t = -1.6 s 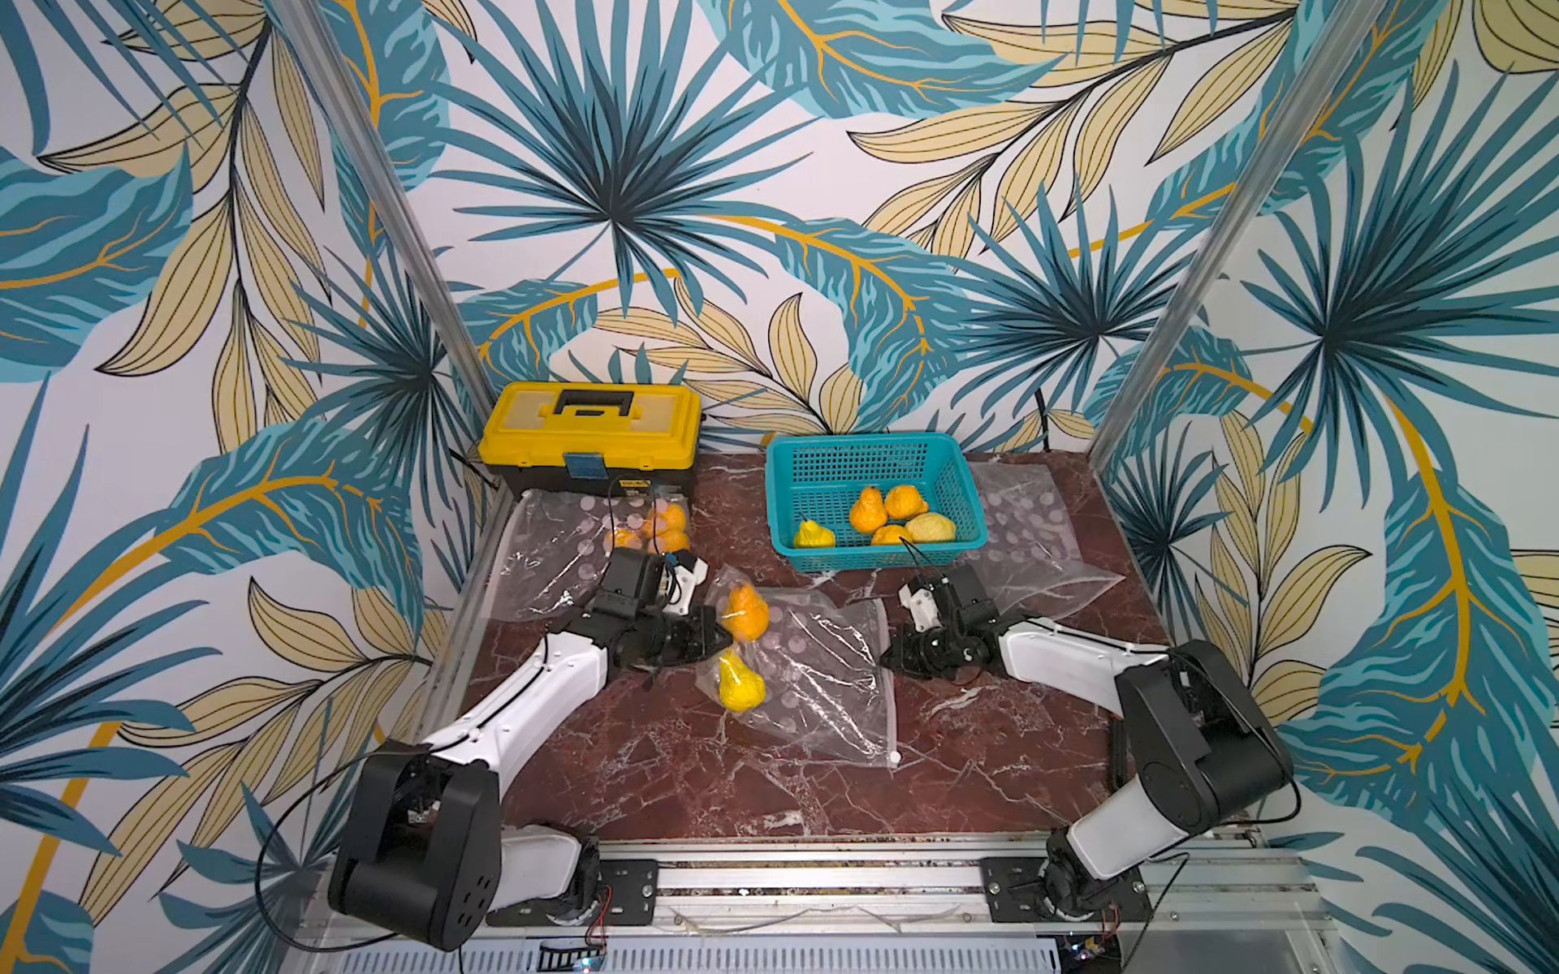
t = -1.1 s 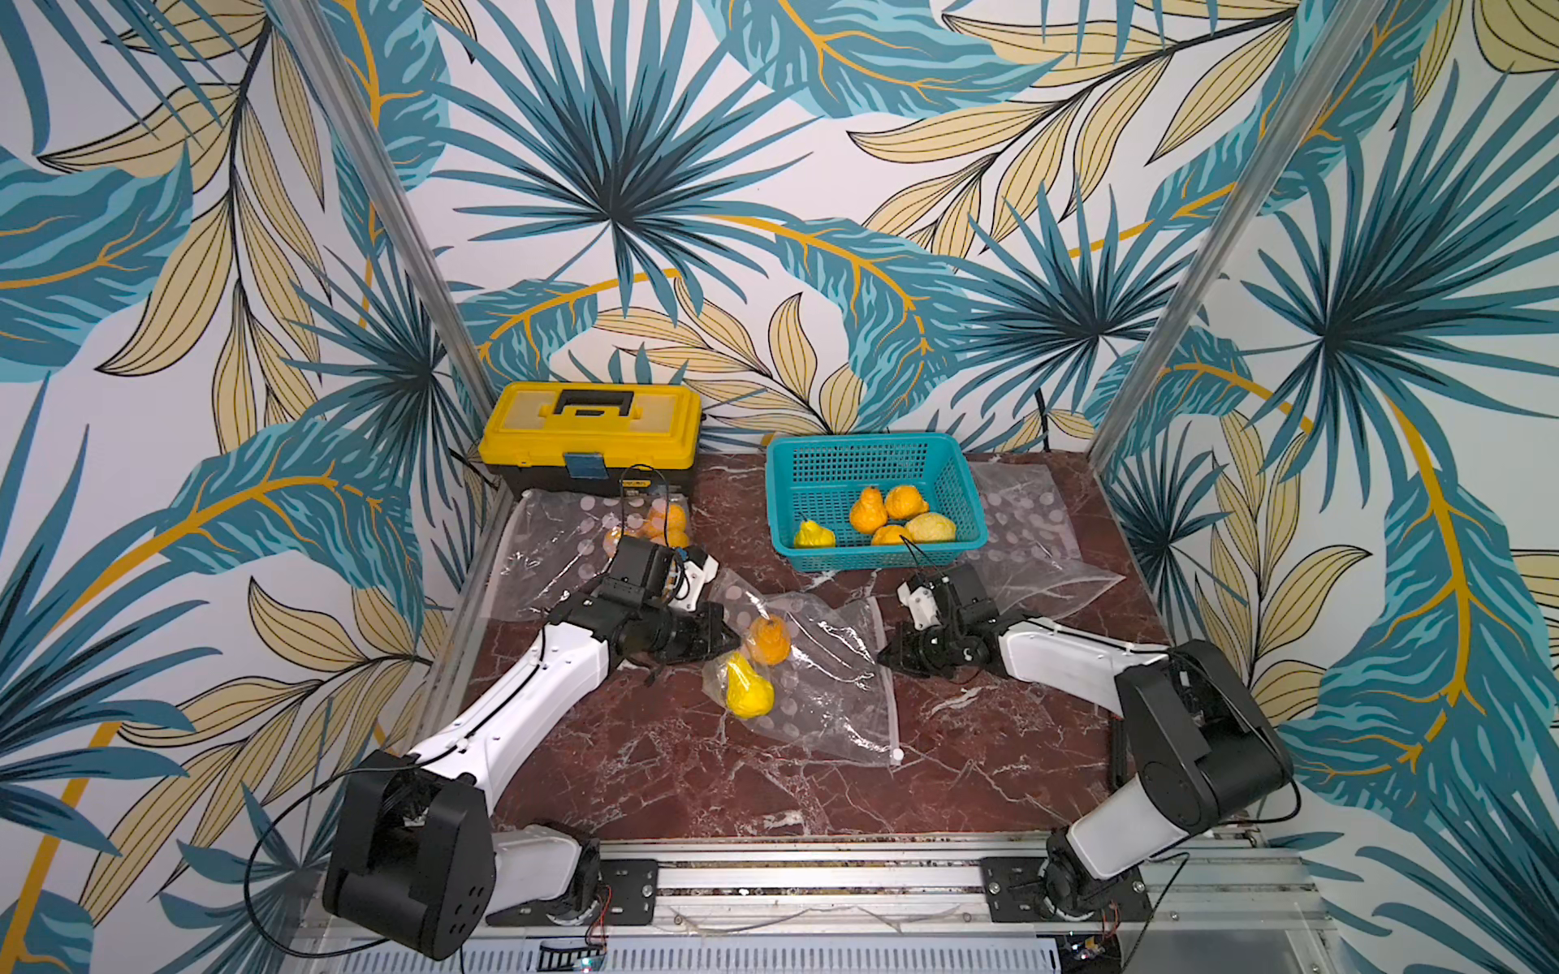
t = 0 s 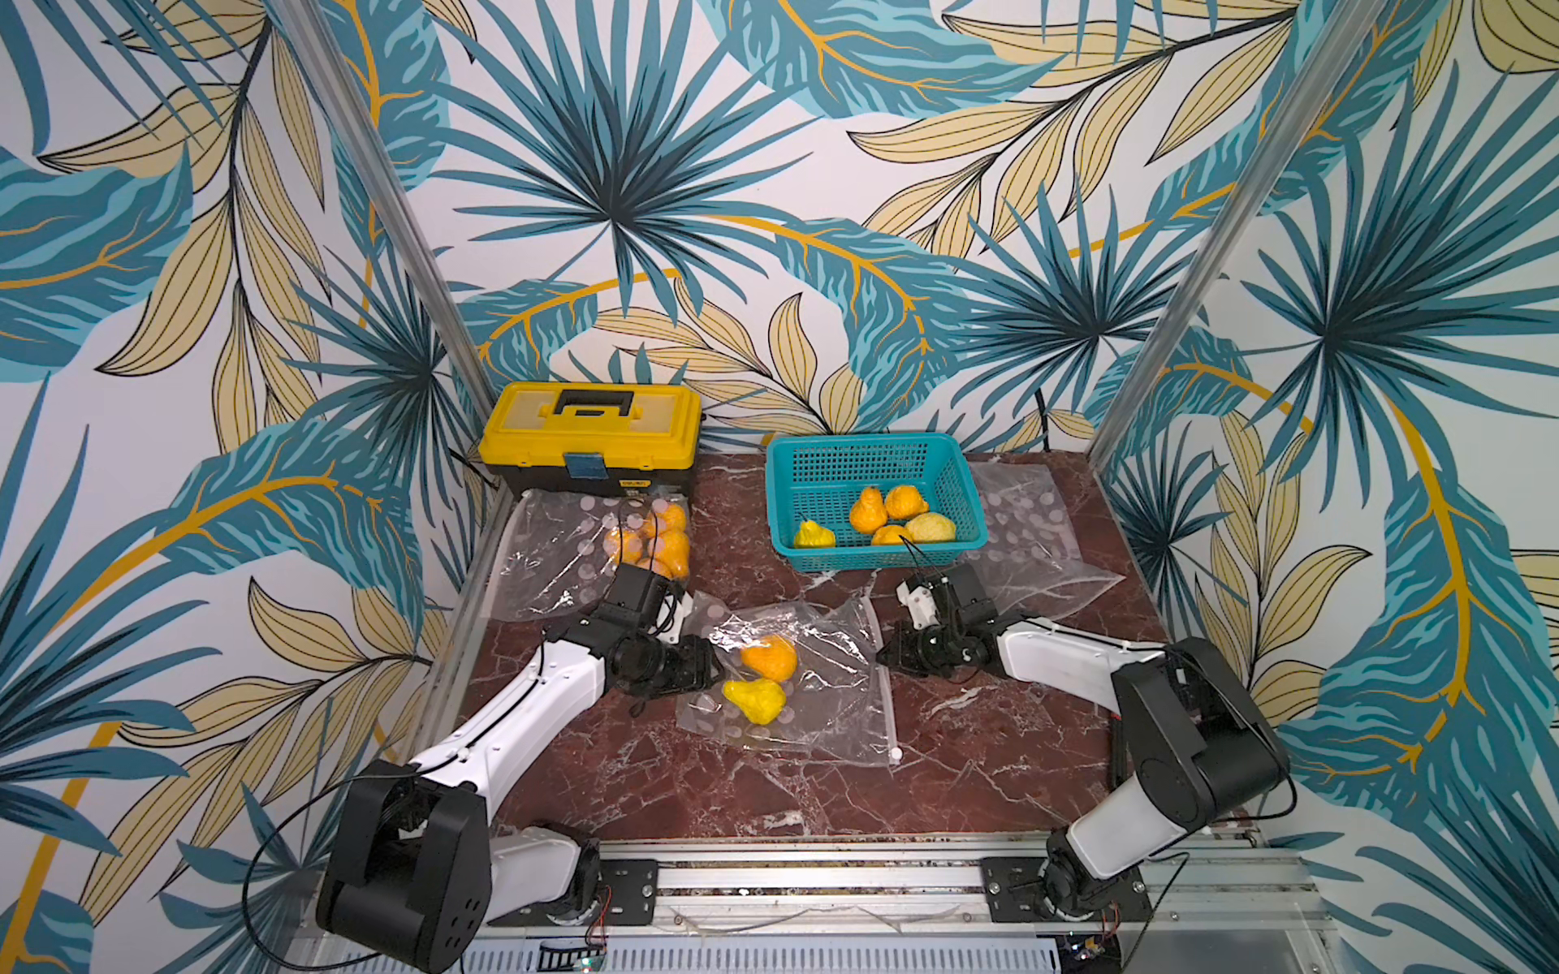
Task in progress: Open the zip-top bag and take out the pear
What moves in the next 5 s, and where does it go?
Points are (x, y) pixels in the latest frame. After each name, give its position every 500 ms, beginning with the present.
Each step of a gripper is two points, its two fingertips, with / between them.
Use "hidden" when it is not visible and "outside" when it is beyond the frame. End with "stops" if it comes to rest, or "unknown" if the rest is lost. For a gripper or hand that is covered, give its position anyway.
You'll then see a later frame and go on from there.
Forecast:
yellow pear: (755, 699) (754, 702) (752, 705) (750, 709) (770, 701) (790, 693) (807, 685) (812, 679) stops
orange pear: (770, 657) (767, 659) (763, 661) (760, 662) (776, 658) (791, 654) (806, 649) (814, 642) stops
robot's left gripper: (691, 681)/(724, 674) (712, 681)/(713, 681) (686, 704)/(711, 693) (689, 726)/(718, 714) (713, 709)/(713, 708) (743, 673)/(743, 673) (727, 663)/(727, 663) (707, 669)/(719, 666) (687, 614)/(717, 607) (760, 651)/(784, 646) (771, 671)/(793, 668)
robot's right gripper: (878, 658)/(878, 658) (878, 658)/(878, 658) (878, 658)/(878, 658) (878, 659)/(878, 659) (878, 660)/(878, 660) (877, 662)/(877, 662) (879, 656)/(879, 656) (881, 648)/(882, 648) (881, 648)/(881, 648) (874, 642)/(874, 642) (840, 626)/(841, 626)

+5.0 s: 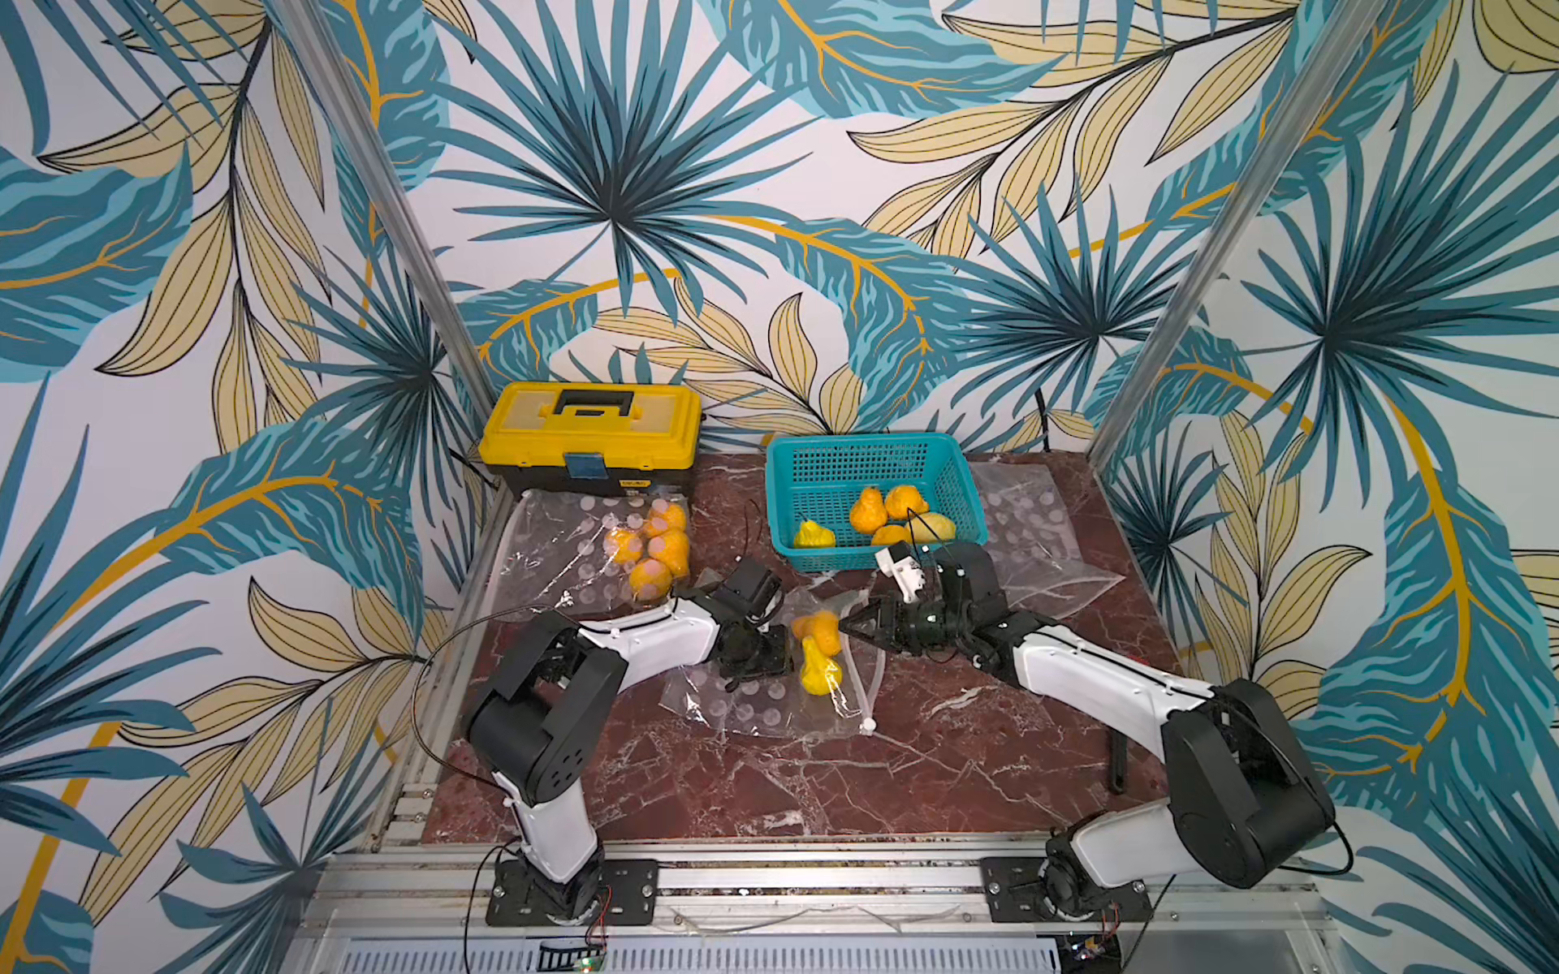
yellow pear: (818, 672) (824, 673) (830, 674) (833, 675) (831, 676) (832, 679) (864, 664) (915, 646) (917, 602) (905, 550) (894, 499)
robot's right gripper: (840, 626)/(841, 626) (852, 627)/(867, 630) (897, 648)/(911, 652) (840, 657)/(858, 657) (819, 650)/(841, 648) (830, 651)/(841, 652) (862, 637)/(873, 638) (916, 622)/(928, 623) (945, 555)/(957, 555) (932, 485)/(944, 485) (894, 476)/(904, 476)

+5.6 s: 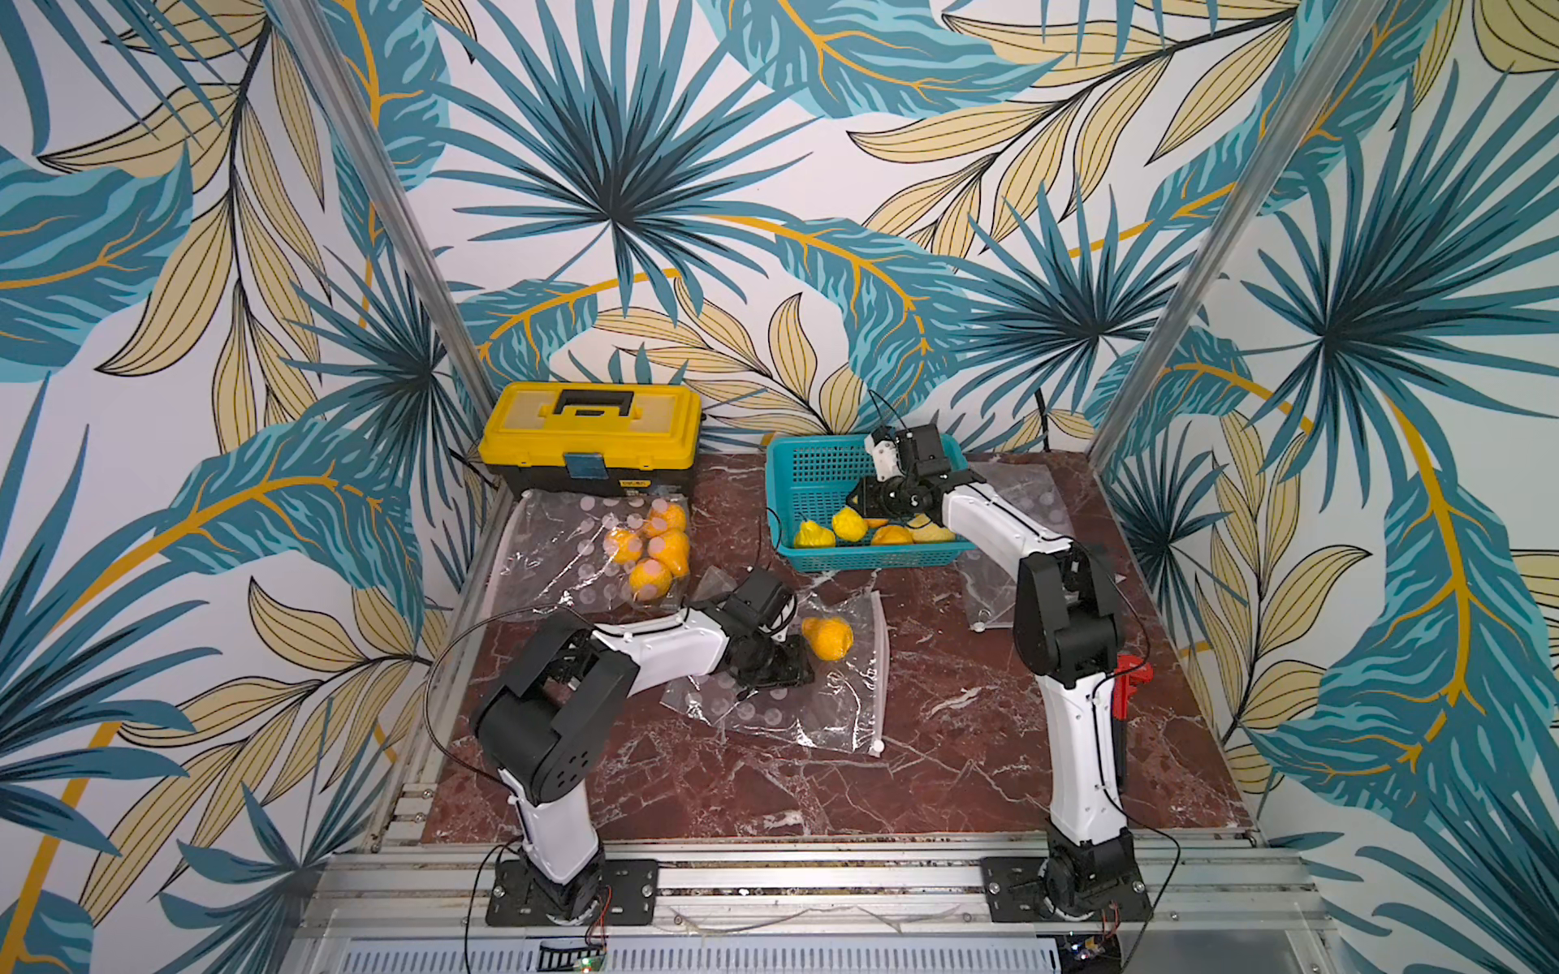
robot's left gripper: (795, 681)/(813, 679) (798, 682)/(815, 680) (799, 681)/(816, 680) (798, 681)/(815, 679) (794, 682)/(812, 681) (794, 646)/(815, 645) (781, 642)/(801, 641) (787, 659)/(805, 658) (811, 667)/(828, 667) (820, 673)/(837, 673) (821, 676)/(836, 676)
robot's right gripper: (849, 499)/(858, 499) (850, 487)/(875, 486) (883, 478)/(911, 475) (909, 585)/(931, 584) (884, 643)/(894, 645) (864, 642)/(873, 644) (842, 643)/(850, 645) (831, 639)/(840, 641) (846, 619)/(856, 620) (857, 619)/(868, 619) (846, 613)/(860, 611)

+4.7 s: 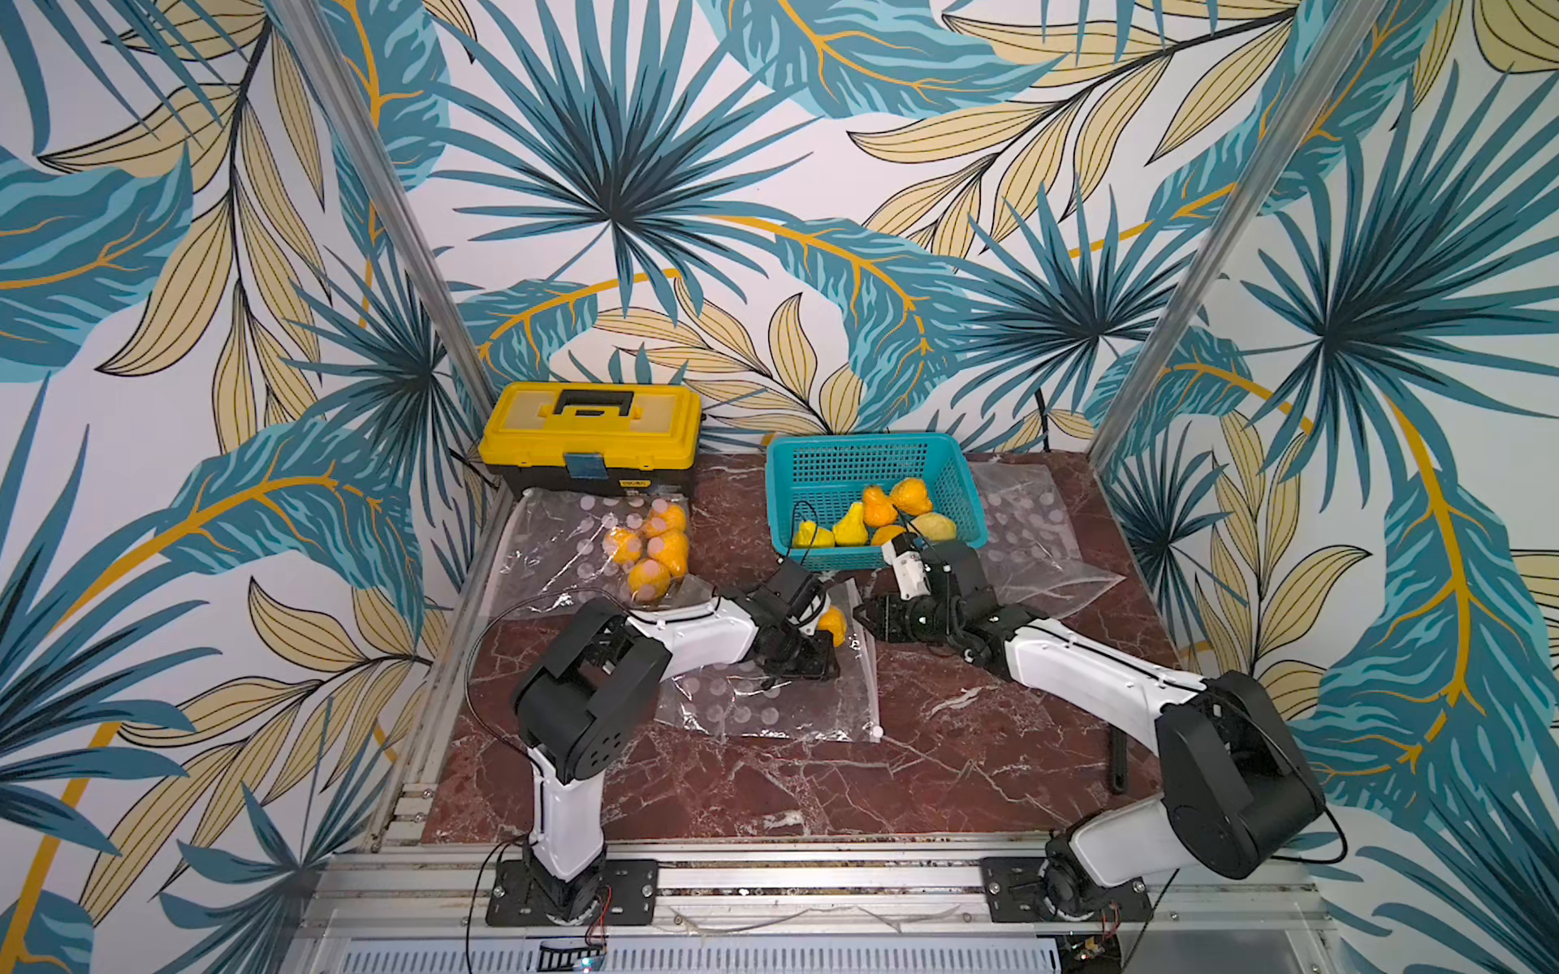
orange pear: (828, 626) (826, 628) (824, 620) (820, 607) (816, 594) (816, 598) (874, 597) (918, 529) (899, 501) (870, 496) (870, 485)
robot's left gripper: (822, 673)/(838, 673) (806, 677)/(822, 678) (788, 624)/(805, 622) (794, 641)/(810, 639) (798, 648)/(813, 646) (797, 652)/(812, 650) (791, 657)/(806, 656) (785, 658)/(802, 656) (759, 638)/(782, 636) (673, 656)/(709, 649) (664, 666)/(701, 657)
robot's right gripper: (855, 613)/(866, 613) (862, 607)/(876, 607) (859, 624)/(872, 625) (825, 619)/(850, 617) (811, 609)/(843, 608) (811, 598)/(834, 598) (874, 601)/(902, 602) (921, 512)/(951, 513) (888, 510)/(914, 508) (865, 507)/(898, 504) (872, 540)/(906, 535)

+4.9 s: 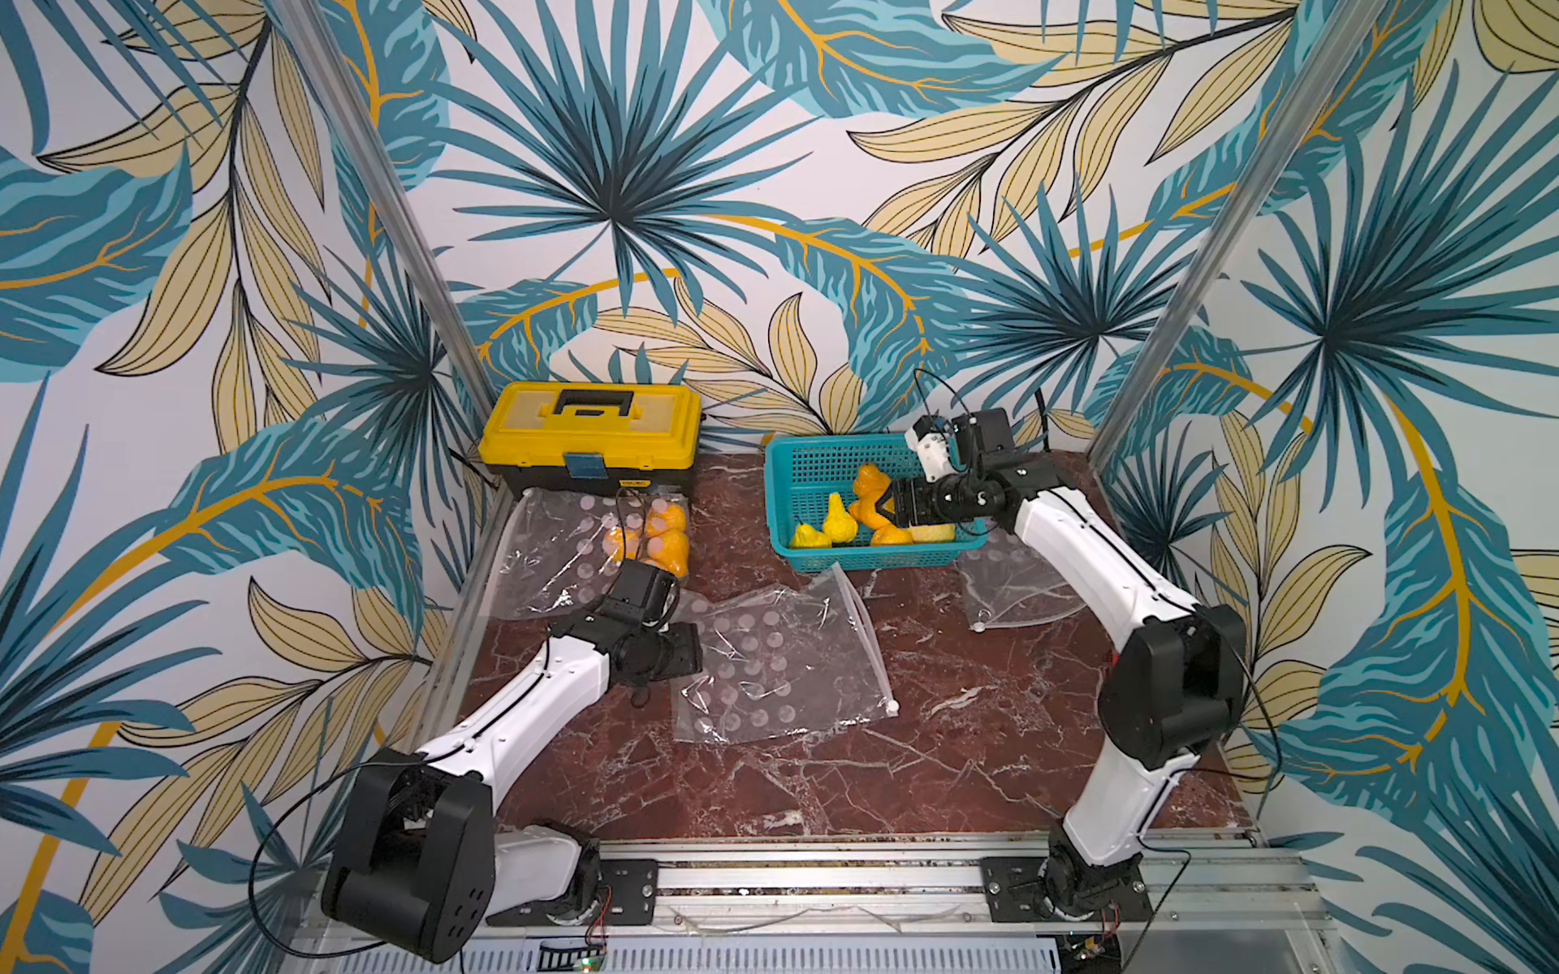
clear dotted zip-top bag: (782, 660) (800, 661) (855, 654) (943, 651) (998, 676) (1043, 697) stops
zip-top bag of several orange fruits: (592, 553) (592, 553) (592, 553) (592, 553) (592, 553) (592, 553) (592, 553) (596, 556) (615, 569) (661, 600) (682, 614)
robot's left gripper: (662, 664)/(700, 655) (690, 673)/(703, 670) (740, 670)/(740, 670) (875, 633)/(875, 633) (955, 678)/(955, 678) (908, 647)/(937, 656) (752, 594)/(784, 597) (631, 580)/(674, 573) (653, 597)/(686, 590) (732, 620)/(768, 617) (591, 620)/(627, 599)
robot's right gripper: (878, 509)/(913, 504) (856, 643)/(878, 640) (904, 617)/(907, 617) (1042, 607)/(1046, 608) (1109, 655)/(1119, 660) (1094, 620)/(1140, 642) (1003, 573)/(1040, 585) (926, 580)/(958, 583) (910, 581)/(942, 583) (894, 579)/(925, 580) (887, 578)/(917, 579)

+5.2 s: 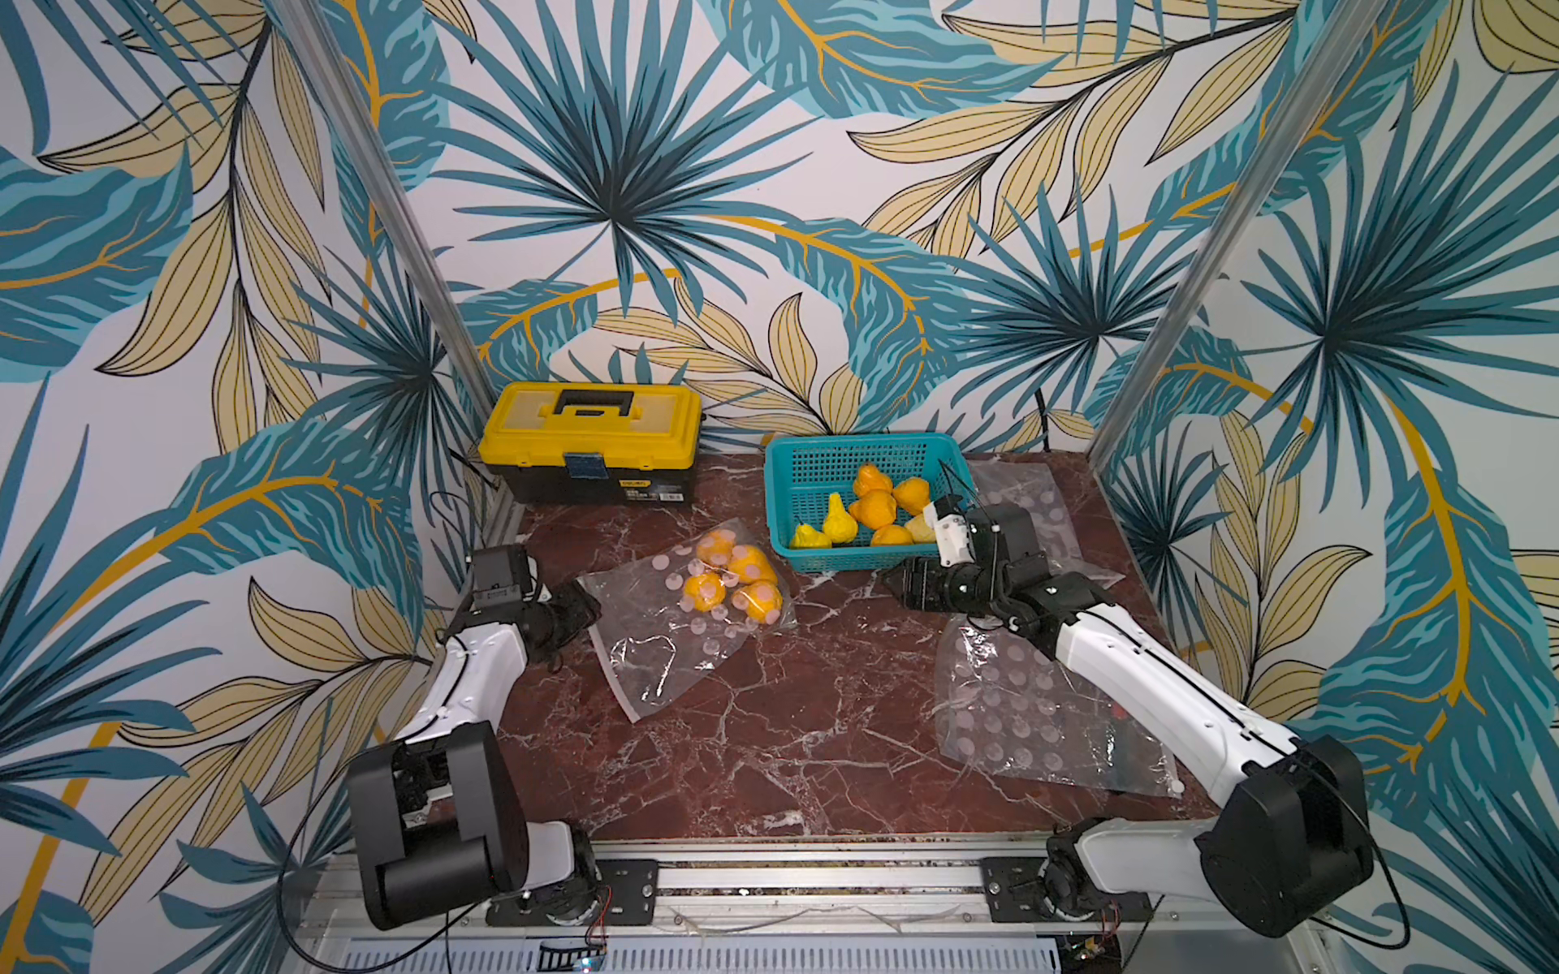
zip-top bag of several orange fruits: (682, 614) (682, 609) (686, 585) (692, 590) (735, 643) (769, 672) (767, 670) (766, 661) stops
robot's left gripper: (569, 629)/(598, 604) (607, 601)/(607, 600) (624, 542)/(625, 542) (675, 516)/(675, 516) (760, 592)/(760, 592) (766, 622)/(767, 622) (758, 619)/(759, 619) (759, 609)/(759, 609) (755, 603)/(755, 603) (756, 603)/(758, 609) (790, 574)/(796, 599)
robot's right gripper: (882, 579)/(912, 580) (876, 582)/(905, 582) (871, 576)/(901, 575) (869, 546)/(897, 543) (848, 525)/(868, 509) (811, 585)/(813, 547) (804, 607)/(803, 582) (797, 592)/(796, 583) stops

